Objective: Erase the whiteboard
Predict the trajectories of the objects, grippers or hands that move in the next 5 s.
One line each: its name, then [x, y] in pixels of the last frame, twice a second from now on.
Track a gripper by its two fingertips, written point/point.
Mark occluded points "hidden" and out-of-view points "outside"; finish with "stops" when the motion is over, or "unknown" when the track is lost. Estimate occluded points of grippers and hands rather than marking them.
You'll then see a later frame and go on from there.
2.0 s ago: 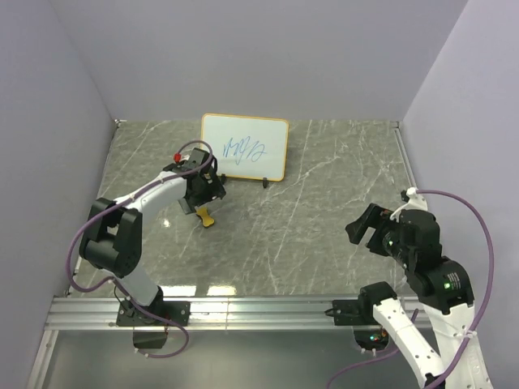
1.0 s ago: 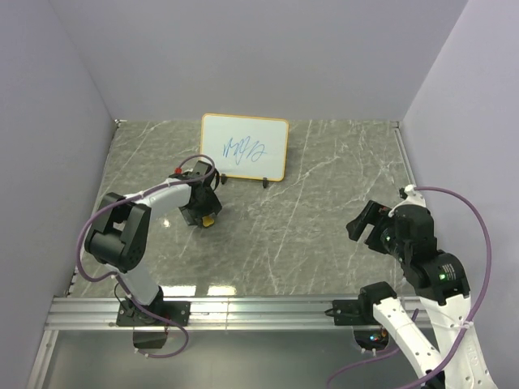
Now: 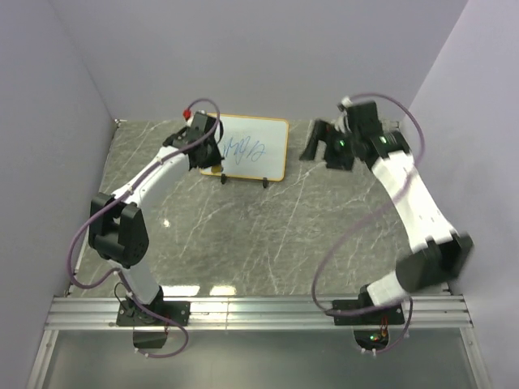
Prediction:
yellow bone-shaped eraser: [215, 164] [229, 152] [238, 146] [255, 148] [266, 151] [258, 154] [235, 160] [222, 163] [237, 162] [267, 162] [258, 159]
robot's left gripper: [216, 164]/[217, 163] [231, 153]/[232, 153] [237, 147]/[238, 147] [254, 149]/[254, 149] [266, 153]/[267, 153] [265, 154]/[266, 154] [220, 161]/[221, 160] [224, 164]/[225, 164] [235, 163]/[235, 163] [270, 164]/[271, 165] [258, 157]/[259, 157]
robot's right gripper: [303, 160]/[328, 167] [288, 120]/[303, 133] [283, 121]/[292, 133] [275, 133]/[280, 139] [276, 153]/[278, 156] [277, 154]/[279, 156] [278, 155]/[279, 157] [282, 154]/[284, 156] [288, 152]/[290, 153] [276, 159]/[278, 160] [276, 159]/[278, 160]

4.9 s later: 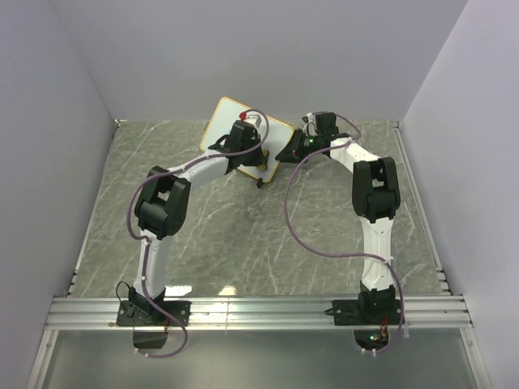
yellow-framed whiteboard: [247, 140] [250, 139] [255, 137] [257, 137] stops
yellow bone-shaped eraser: [263, 160] [231, 153] [244, 148] [255, 136] [228, 136] [249, 132] [255, 127] [236, 128] [263, 125] [274, 126] [247, 119]
robot's left gripper: [262, 160]/[263, 160] [231, 154]/[232, 154] [245, 150]/[246, 150] [259, 136]/[259, 136] [221, 138]/[222, 138] [251, 131]/[252, 131] [260, 132]/[261, 132] [230, 131]/[230, 130] [264, 126]/[264, 126] [275, 128]/[276, 128] [246, 120]/[246, 120]

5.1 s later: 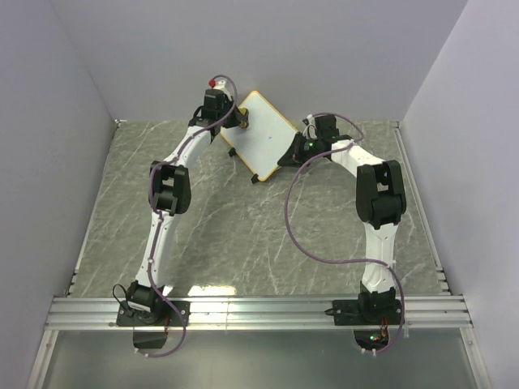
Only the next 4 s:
yellow bone-shaped eraser: [243, 118] [235, 123] [262, 129] [290, 135] [257, 149] [224, 126] [202, 172] [206, 200] [207, 199]
robot's left gripper: [244, 120]/[245, 120] [237, 124]/[237, 124] [259, 130]/[260, 130] [289, 139]/[290, 139] [256, 150]/[257, 150] [223, 126]/[224, 126] [201, 174]/[202, 174] [182, 211]/[206, 204] [187, 204]/[213, 196]
robot's right gripper: [279, 165]/[279, 165] [278, 165]/[279, 165] [279, 166]/[280, 166] [281, 168]/[282, 168] [277, 170]/[278, 170] [273, 173]/[278, 176] [274, 165]/[291, 174] [290, 188]/[310, 194] [304, 190]/[325, 194]

